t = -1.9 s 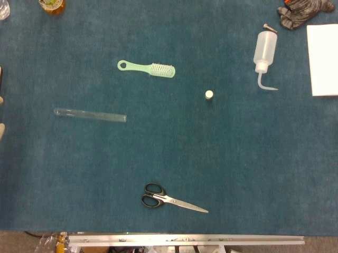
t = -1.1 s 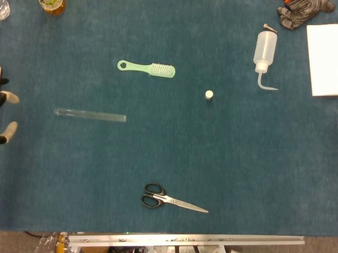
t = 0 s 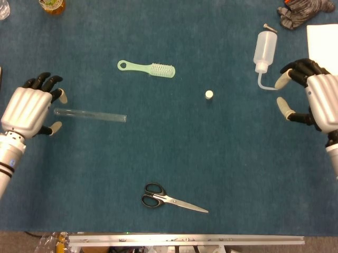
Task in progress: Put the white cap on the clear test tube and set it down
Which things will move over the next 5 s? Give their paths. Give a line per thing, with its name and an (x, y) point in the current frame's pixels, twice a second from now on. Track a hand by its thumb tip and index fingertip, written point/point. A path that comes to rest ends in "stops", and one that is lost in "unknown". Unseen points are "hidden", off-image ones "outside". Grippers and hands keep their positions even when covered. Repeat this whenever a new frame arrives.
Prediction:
left robot hand: (60, 123)/(66, 102) (66, 119)/(68, 101) (79, 121)/(74, 105) (83, 123)/(79, 107) (87, 122)/(84, 107) (89, 121)/(85, 109) (91, 121)/(88, 110) (93, 120)/(89, 111) (90, 118)/(87, 109) (89, 118)/(86, 109) (87, 121)/(85, 111)
right robot hand: (279, 99)/(277, 87) (277, 101)/(275, 90) (280, 103)/(278, 92) (282, 104)/(279, 94) (285, 104)/(283, 93) (290, 103)/(288, 92) (294, 102)/(292, 91) (298, 102)/(296, 91) (298, 101)/(296, 90) (290, 98)/(287, 87) (270, 96)/(267, 84)

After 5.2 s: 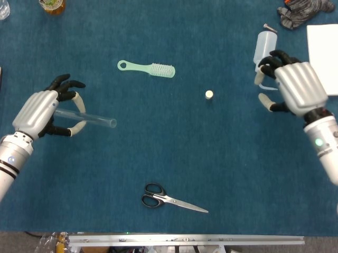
clear test tube: (84, 118) (82, 118) (82, 118) (82, 118) (82, 118) (81, 117) (80, 117) (79, 117) (79, 116) (81, 116) (95, 119)
white cap: (209, 95) (209, 95) (209, 95) (209, 95) (209, 95) (209, 95) (209, 95) (208, 95) (208, 93) (202, 84) (178, 79)
left robot hand: (85, 122)/(83, 112) (82, 122)/(81, 112) (82, 122)/(81, 113) (82, 122)/(81, 113) (82, 122)/(81, 113) (81, 122)/(80, 112) (81, 121)/(79, 112) (80, 121)/(78, 112) (79, 120)/(78, 111) (82, 121)/(81, 111) (95, 123)/(93, 114)
right robot hand: (260, 95)/(257, 83) (238, 96)/(234, 85) (226, 98)/(222, 86) (215, 100)/(211, 89) (211, 100)/(207, 89) (209, 100)/(206, 89) (209, 99)/(206, 90) (208, 99)/(206, 91) (208, 98)/(206, 89) (201, 89)/(201, 79) (178, 84)/(178, 74)

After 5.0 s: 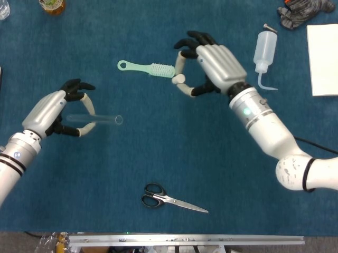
clear test tube: (95, 119) (108, 118) (112, 116) (115, 114) (116, 114) (116, 114) (116, 114) (118, 114) (116, 114) stops
white cap: (178, 79) (154, 84) (144, 91) (139, 99) (138, 104) (137, 106) (138, 106) (138, 106) (138, 108) (139, 109) (142, 111)
left robot hand: (95, 123)/(93, 114) (107, 123)/(106, 114) (111, 121)/(111, 112) (115, 120)/(114, 110) (115, 119)/(115, 110) (115, 120)/(115, 110) (116, 120)/(116, 110) (117, 120)/(117, 111) (116, 119)/(116, 110) stops
right robot hand: (178, 84)/(178, 74) (155, 90)/(153, 78) (145, 97)/(143, 85) (140, 104)/(138, 93) (139, 109)/(137, 98) (138, 112)/(136, 101) (139, 111)/(137, 100) (139, 112)/(137, 101) (140, 114)/(137, 103) stops

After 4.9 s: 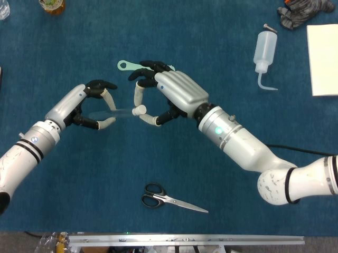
clear test tube: (115, 113) (115, 113) (112, 113) (108, 113) (108, 114) (107, 110) (108, 112) stops
white cap: (139, 110) (151, 113) (150, 114) (145, 116) (145, 118) (143, 114) (143, 107) stops
left robot hand: (115, 118)/(114, 110) (113, 118)/(112, 109) (110, 117)/(109, 109) (107, 116)/(105, 109) (108, 118)/(107, 110) (108, 114)/(107, 106) (110, 115)/(107, 109) (111, 116)/(110, 105) (107, 112)/(107, 99) (79, 99)/(83, 77) (28, 95)/(28, 71)
right robot hand: (140, 115)/(138, 105) (143, 111)/(131, 90) (156, 101)/(143, 77) (176, 90)/(165, 65) (181, 89)/(170, 65) (183, 88)/(171, 64) (184, 87)/(172, 63) (186, 86)/(175, 62) (192, 85)/(182, 60) (235, 77)/(227, 50) (301, 87)/(300, 59)

